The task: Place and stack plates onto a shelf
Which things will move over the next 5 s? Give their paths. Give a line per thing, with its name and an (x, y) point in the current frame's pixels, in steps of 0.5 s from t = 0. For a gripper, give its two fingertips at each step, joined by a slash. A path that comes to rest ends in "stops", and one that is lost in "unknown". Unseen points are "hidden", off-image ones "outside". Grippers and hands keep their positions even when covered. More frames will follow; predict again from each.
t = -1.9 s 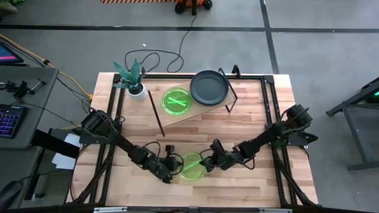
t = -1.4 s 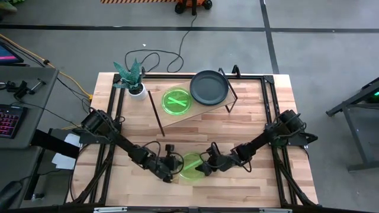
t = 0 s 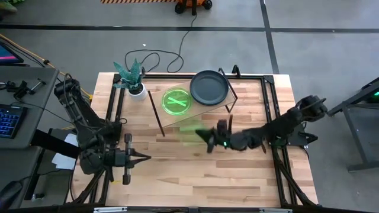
translucent green plate: (192, 131) (182, 113) (175, 101) stops
robot's right gripper: (196, 132)/(196, 132) (184, 105)/(184, 105) (182, 103)/(182, 103) (181, 103)/(182, 102) (179, 105)/(182, 103) (182, 103)/(186, 100) (179, 102)/(183, 100) (180, 102)/(184, 100) (183, 101)/(187, 99) (185, 98)/(190, 95) (186, 97)/(190, 95)

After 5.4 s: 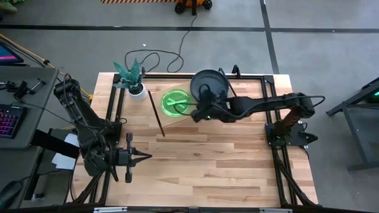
robot's left gripper: (152, 156)/(152, 156) (163, 140)/(163, 140) (159, 132)/(159, 132) (154, 132)/(154, 132) (151, 129)/(151, 129) (151, 128)/(151, 128) (151, 128)/(151, 128) (151, 128)/(151, 128) (151, 130)/(151, 130) stops
robot's right gripper: (195, 100)/(199, 97) (220, 112)/(220, 111) (228, 117)/(228, 117) (229, 123)/(229, 123) (230, 126)/(230, 126) (223, 124)/(223, 124) (231, 120)/(231, 120) (233, 125)/(233, 125) (233, 125)/(233, 125) (239, 119)/(239, 119) (239, 119)/(239, 119)

